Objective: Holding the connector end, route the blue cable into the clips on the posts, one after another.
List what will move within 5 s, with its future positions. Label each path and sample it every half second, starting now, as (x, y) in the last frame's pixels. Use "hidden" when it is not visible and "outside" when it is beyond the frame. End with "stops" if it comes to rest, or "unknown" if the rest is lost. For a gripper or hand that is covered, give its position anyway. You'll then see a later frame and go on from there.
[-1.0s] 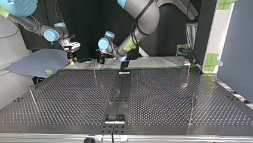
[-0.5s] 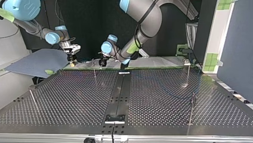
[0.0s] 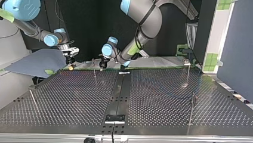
blue cable: (155, 81) (154, 81) (154, 81) (153, 81) (153, 81) (156, 80) (157, 76) stops
robot's left gripper: (101, 70) (104, 73) (105, 74) (105, 74) (102, 74) (105, 71) (100, 64) (97, 55) (95, 57) (96, 57) (97, 56)

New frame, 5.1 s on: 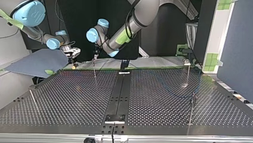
robot's left gripper: (96, 56) (97, 62) (106, 70) (108, 69) (112, 69) (116, 68) (121, 65) (128, 56) (135, 46) (140, 37) (140, 36)
robot's right gripper: (75, 66) (75, 66) (76, 66) (76, 66) (76, 66) (76, 66) (76, 66) (75, 67) (71, 69) (68, 71) (68, 71)

